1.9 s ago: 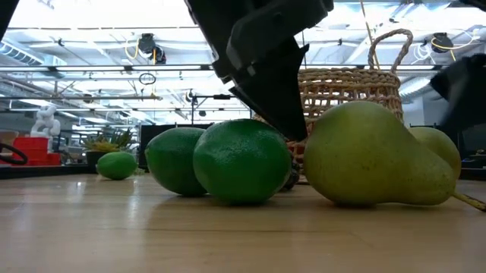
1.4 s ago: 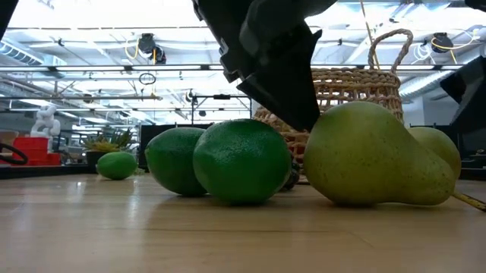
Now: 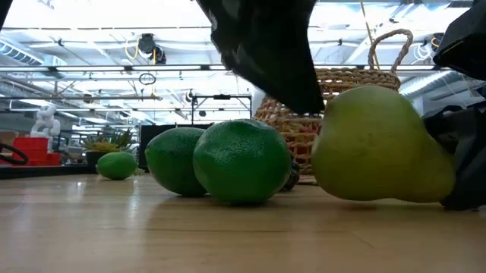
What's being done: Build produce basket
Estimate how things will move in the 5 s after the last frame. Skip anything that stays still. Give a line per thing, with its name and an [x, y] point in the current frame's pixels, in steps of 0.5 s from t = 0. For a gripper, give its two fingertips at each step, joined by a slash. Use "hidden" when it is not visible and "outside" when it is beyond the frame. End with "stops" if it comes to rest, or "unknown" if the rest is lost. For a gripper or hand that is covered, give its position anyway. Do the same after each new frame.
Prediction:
green pear with long stem: [380, 146] [401, 82] [389, 33] [359, 2] hidden hidden hidden hidden hidden hidden hidden
robot's left gripper: [305, 112]/[318, 111] [296, 52]/[306, 47] [263, 68]/[268, 69] [258, 45]/[264, 43] [254, 27]/[257, 15] [255, 16]/[258, 4] [255, 18]/[257, 6] [254, 20]/[257, 8] [254, 23]/[256, 12] [253, 25]/[256, 15] [258, 4]/outside
robot's right gripper: [465, 204]/[463, 204] [472, 135]/[471, 135] [428, 61]/[427, 61] [387, 3]/[386, 4] outside outside outside outside outside [395, 3]/[394, 2] outside

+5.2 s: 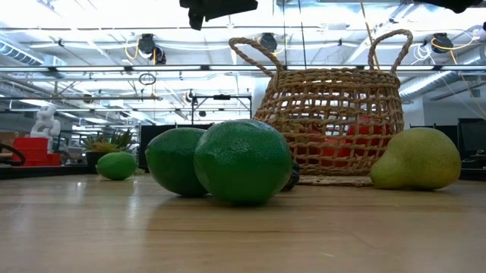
green pear with long stem: hidden hidden hidden hidden hidden [312, 47] [319, 94] [322, 116] [315, 127] [305, 133] [301, 134]
robot's left gripper: [258, 4]/outside [255, 17]/[258, 7] [254, 17]/[258, 7] [254, 17]/[258, 7] [254, 17]/[258, 8] [254, 19]/[258, 10] [254, 19]/[258, 10] [254, 20]/[258, 11] stops
robot's right gripper: outside outside outside outside [320, 7]/[320, 7] [340, 53]/[340, 53] [351, 95]/[351, 95] [355, 95]/[355, 94] [351, 91]/[352, 86] [348, 38]/[350, 40] [371, 3]/[366, 11]

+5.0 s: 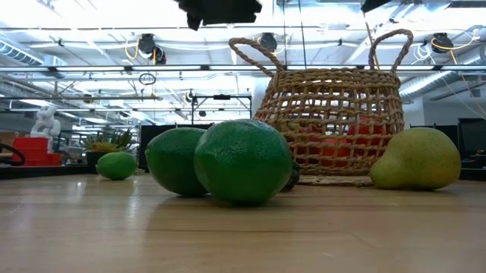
green pear: [418, 159] [418, 159] [418, 159] [418, 159] [415, 159] [406, 159] [402, 159] [403, 159] [389, 158] [371, 108] [364, 77]
robot's left gripper: [255, 21]/[261, 13] [298, 32]/[306, 27] [339, 82]/[350, 83] [340, 116]/[351, 118] [348, 134]/[359, 138] [350, 159]/[361, 163] [346, 171]/[356, 176] [350, 188]/[356, 192] [348, 183]/[348, 183] [329, 133]/[329, 133] [311, 75]/[311, 76]
robot's right gripper: [371, 3]/[366, 11] [454, 28]/[428, 43] [483, 115]/[459, 120] [476, 135]/[455, 136] [458, 132]/[441, 132] [440, 134]/[424, 132] [437, 133]/[422, 131] [435, 129]/[420, 128] [433, 108]/[418, 111] [438, 80]/[421, 90] [443, 89]/[425, 99]

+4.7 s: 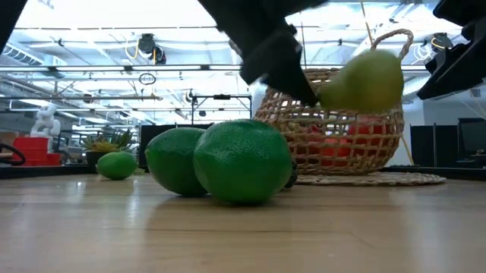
green pear: [363, 83] [364, 72] [365, 62] [373, 48] [384, 32] [385, 24] [382, 16] [377, 7] [368, 1] [354, 0] [352, 0]
robot's left gripper: [316, 105]/[316, 106] [312, 73]/[312, 74] [313, 71]/[312, 72] [318, 57]/[318, 58] [327, 46]/[327, 46] [328, 45]/[328, 46] [328, 47]/[328, 48] [338, 39]/[339, 39] [343, 29]/[344, 28] [348, 13]/[348, 13] [352, 11]/[353, 10]
robot's right gripper: [439, 84]/[422, 93] [442, 91]/[424, 100] [442, 86]/[423, 96] [442, 86]/[423, 96] [454, 72]/[430, 85] [455, 72]/[431, 85] [455, 72]/[431, 85] [455, 72]/[431, 85] [435, 70]/[418, 82] [424, 60]/[409, 73] [428, 58]/[412, 72]

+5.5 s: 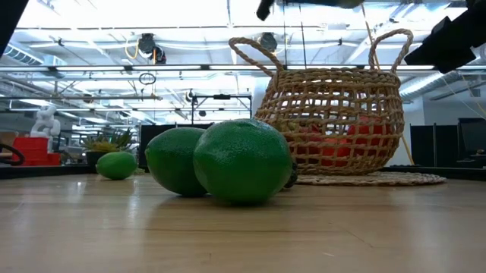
green pear: [342, 0] hidden [307, 9] [320, 44] [323, 93] [318, 139] [319, 146] stops
robot's left gripper: [337, 4]/[338, 3] outside [288, 23]/[288, 23] [304, 68]/[305, 68] [305, 76]/[306, 76] [303, 75]/[308, 74] [300, 10]/[305, 7] outside [321, 8]/[329, 1] [329, 40]/[339, 33] [325, 50]/[335, 43]
robot's right gripper: [427, 46]/[409, 61] [427, 44]/[409, 59] [425, 41]/[407, 55] [433, 39]/[412, 54] [452, 42]/[424, 57] [478, 10]/[443, 34] [484, 8]/[447, 33] [484, 18]/[449, 42] outside outside outside

